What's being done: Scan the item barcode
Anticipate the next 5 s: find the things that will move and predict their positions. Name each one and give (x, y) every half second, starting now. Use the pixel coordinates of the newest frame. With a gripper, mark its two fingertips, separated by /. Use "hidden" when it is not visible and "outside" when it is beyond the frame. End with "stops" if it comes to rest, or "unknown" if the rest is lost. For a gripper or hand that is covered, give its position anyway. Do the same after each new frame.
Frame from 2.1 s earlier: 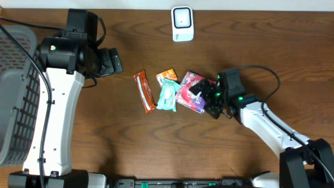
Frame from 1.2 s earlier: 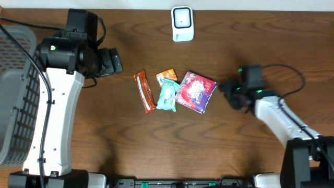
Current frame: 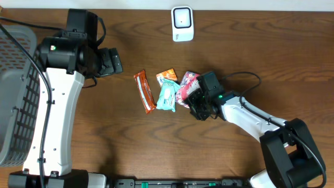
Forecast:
pink and purple packet: (195, 92) (201, 83) (206, 77) (204, 79) (206, 82) (218, 93) (227, 101) (232, 105) (231, 103) (231, 96) (231, 88)
right gripper: (185, 100)/(193, 114) (198, 87)/(209, 103) (208, 79)/(220, 98) (208, 86)/(215, 96) (211, 92)/(214, 97) (228, 97)/(230, 101) (224, 91)/(237, 99) (221, 95)/(241, 105) (228, 115)/(243, 124) (217, 97)/(233, 107) (206, 78)/(224, 90)

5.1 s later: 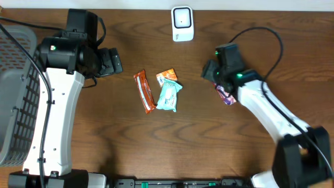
pink and purple packet: (231, 87) (231, 87) (231, 87) (233, 94) (235, 102) (235, 102) (236, 103) (203, 81) (206, 83) (224, 92) (228, 93)
right gripper: (204, 75)/(222, 87) (201, 74)/(220, 84) (205, 73)/(224, 82) (209, 87)/(232, 90) (210, 95)/(238, 92) (205, 94)/(233, 94) (209, 101)/(230, 104) (194, 84)/(201, 85) (208, 89)/(213, 92) (234, 88)/(246, 100) (236, 90)/(256, 100)

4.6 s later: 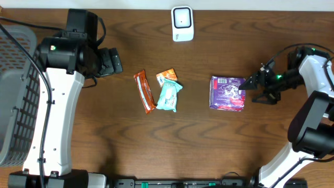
pink and purple packet: (228, 93) (228, 93) (228, 94) (239, 92) (248, 97) (234, 95) (224, 89) (215, 69) (207, 44) (198, 20) (188, 16)
right gripper: (239, 88)/(253, 101) (235, 90)/(256, 100) (228, 95)/(240, 99) (243, 93)/(249, 95) (240, 93)/(249, 96) (211, 88)/(231, 91) (216, 68)/(244, 74) (213, 51)/(236, 57) (205, 37)/(220, 42) (198, 22)/(204, 27) (188, 20)/(192, 25)

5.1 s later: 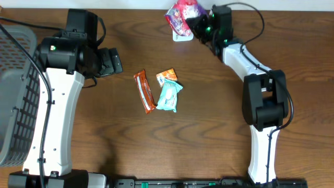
pink and purple packet: (186, 16) (259, 15) (324, 62) (325, 69) stops
teal wipes packet: (169, 95) (169, 95) (169, 95) (169, 95) (169, 95) (169, 95) (169, 95) (175, 95) (193, 92) (216, 85) (205, 92)
right gripper: (186, 20)/(190, 25) (267, 19)/(271, 24) (331, 60)/(333, 64) (325, 48)/(333, 62) (248, 50)/(268, 63) (176, 88)/(180, 92) (167, 97)/(174, 102) (171, 97)/(175, 103) (187, 94)/(191, 99) (206, 87)/(210, 91) (195, 91)/(202, 94)

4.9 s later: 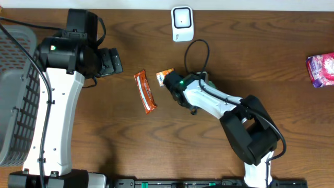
teal wipes packet: (206, 90) (204, 99) (204, 101) (204, 101) (208, 99) (218, 93) hidden (250, 86) (256, 86) (245, 70) (197, 17)
right gripper: (198, 90)/(202, 95) (181, 94)/(199, 93) (175, 101)/(201, 97) (184, 101)/(214, 101) (205, 94)/(229, 100) (212, 94)/(224, 98) (223, 94)/(230, 96) (236, 89)/(240, 92) (247, 85)/(251, 89) (236, 71)/(240, 75) (194, 24)/(198, 27)

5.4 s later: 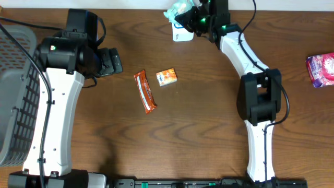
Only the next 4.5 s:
teal wipes packet: (180, 10) (192, 8) (258, 53) (298, 81) stops
small orange packet: (166, 77) (166, 77) (166, 77) (166, 77) (166, 77) (166, 77) (166, 77) (166, 76) (166, 75) (164, 68)
right gripper: (175, 18)/(180, 21) (187, 17)/(192, 20) (271, 46)/(277, 53) (308, 60)/(317, 71) (250, 48)/(262, 61) (180, 60)/(197, 74) (162, 66)/(177, 85) (164, 68)/(173, 83) (168, 70)/(171, 79) (165, 69)/(167, 72)

